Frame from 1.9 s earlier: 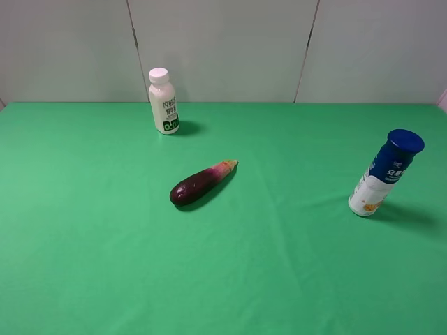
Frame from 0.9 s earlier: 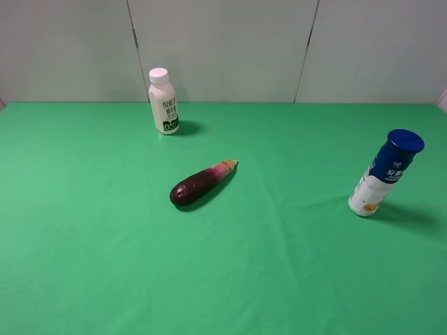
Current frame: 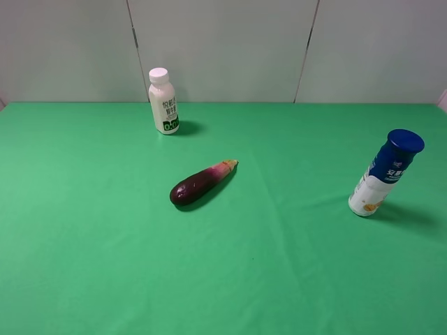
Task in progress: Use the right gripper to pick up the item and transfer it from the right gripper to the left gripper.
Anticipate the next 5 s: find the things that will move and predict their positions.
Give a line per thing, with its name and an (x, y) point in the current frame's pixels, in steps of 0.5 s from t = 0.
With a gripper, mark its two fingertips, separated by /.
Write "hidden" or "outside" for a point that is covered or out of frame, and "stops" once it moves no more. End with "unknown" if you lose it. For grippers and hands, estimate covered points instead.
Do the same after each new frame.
blue and white yogurt bottle: (385, 173) (385, 173) (385, 173) (385, 173) (385, 173) (385, 173) (385, 173) (385, 173) (383, 173) (382, 173) (381, 164)
right gripper: outside (440, 137)/(446, 139) (395, 133)/(444, 134) (370, 134)/(437, 135) (364, 142)/(428, 143) (362, 148)/(425, 149) (360, 165)/(422, 165) (356, 169)/(417, 168) (363, 172)/(408, 172) (367, 174)/(402, 174) (366, 165)/(400, 165)

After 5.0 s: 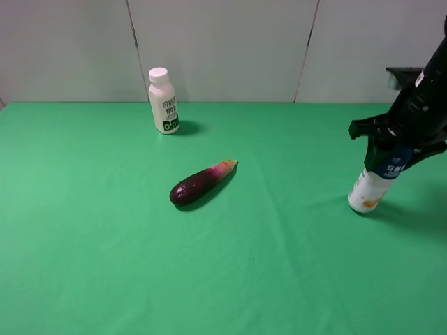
blue and white yogurt bottle: (384, 169) (346, 110) (290, 93) (259, 81) (239, 75) (238, 76) (236, 80) (236, 87) (238, 92) stops
left gripper: outside outside outside outside outside outside (22, 134)/(0, 59) (94, 110)/(86, 37) (159, 123)/(167, 47) (192, 131)/(196, 59) (220, 137)/(217, 71)
right gripper: (369, 170)/(404, 170) (332, 105)/(355, 115) (282, 84)/(298, 98) (253, 72)/(267, 86) (235, 64)/(248, 79) (234, 65)/(247, 80) (233, 70)/(245, 84) (233, 78)/(246, 91) (234, 83)/(247, 96) stops

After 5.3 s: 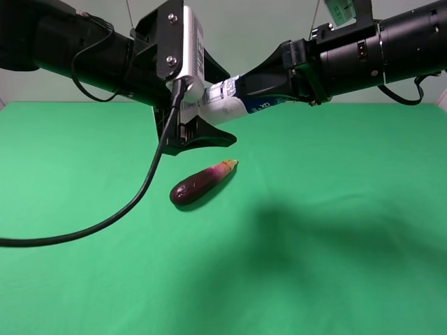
left gripper: (235, 140)/(229, 77) (243, 130)/(232, 79) (244, 124)/(230, 84) (244, 123)/(230, 83) (244, 121)/(229, 82) (243, 122)/(229, 83) (243, 122)/(229, 83) (242, 122)/(228, 83) (242, 122)/(228, 83) (243, 121)/(229, 82) (244, 118)/(229, 80)
right gripper: (235, 87)/(248, 99) (236, 87)/(248, 99) (236, 87)/(249, 98) (234, 82)/(251, 99) (244, 73)/(267, 98) (305, 62)/(323, 84) (366, 52)/(378, 70) (400, 46)/(409, 63) outside outside outside

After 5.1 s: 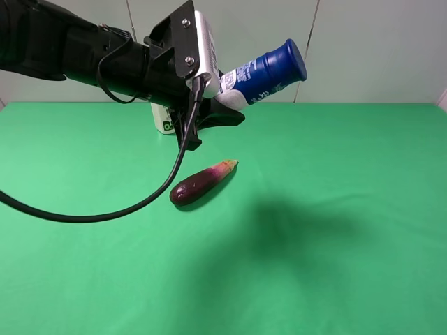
blue and white yogurt bottle: (242, 87) (242, 87) (242, 87) (242, 87) (241, 86) (212, 95) (165, 110) (119, 125) (103, 142) (91, 156) (93, 162)
left gripper: (244, 118)/(229, 80) (244, 118)/(229, 80) (244, 118)/(229, 80) (244, 118)/(229, 80) (243, 117)/(228, 79) (217, 123)/(199, 91) (175, 134)/(151, 112) (134, 144)/(104, 132) (118, 159)/(87, 149) (107, 171)/(76, 163) (108, 175)/(78, 168)

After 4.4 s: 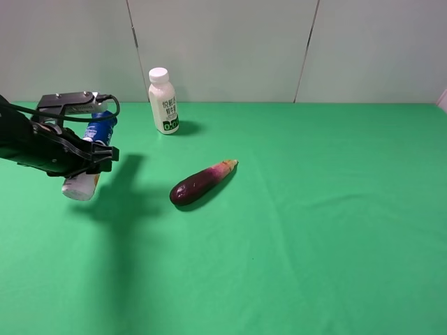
blue and white yogurt bottle: (91, 155) (93, 160) (92, 163) (93, 166) (98, 172) stops
left gripper: (106, 170)/(75, 162) (107, 174)/(77, 166) (107, 176)/(77, 169) (108, 175)/(70, 168) (114, 174)/(63, 167) outside outside outside outside outside outside

